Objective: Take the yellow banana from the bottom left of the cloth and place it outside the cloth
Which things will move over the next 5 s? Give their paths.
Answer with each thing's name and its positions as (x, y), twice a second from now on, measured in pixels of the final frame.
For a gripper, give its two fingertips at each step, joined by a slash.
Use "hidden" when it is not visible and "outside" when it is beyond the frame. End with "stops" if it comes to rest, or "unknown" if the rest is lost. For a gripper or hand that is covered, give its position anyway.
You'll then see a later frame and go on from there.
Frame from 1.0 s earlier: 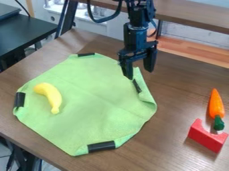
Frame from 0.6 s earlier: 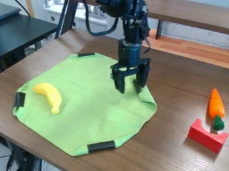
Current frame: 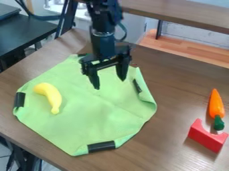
yellow toy banana: (51, 96) (51, 96) (51, 96) (51, 96) (50, 98) (53, 93) (80, 89) (112, 85) (145, 82) (165, 81) (176, 82)
black robot gripper: (97, 89)/(123, 81) (63, 92)/(91, 84) (39, 95)/(68, 87) (33, 98)/(60, 91) (41, 104)/(60, 97) (47, 101)/(64, 95) (74, 97)/(91, 91) (106, 93)/(123, 88) (138, 89)/(155, 84) (157, 87)/(173, 83) (168, 87)/(184, 84)

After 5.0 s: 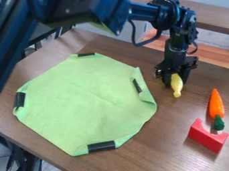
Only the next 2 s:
yellow toy banana: (176, 82) (179, 78) (177, 78) stops
black robot gripper: (168, 87)/(184, 84) (169, 86)/(190, 79) (148, 73)/(170, 65) (91, 53)/(117, 44) (40, 68)/(71, 64)

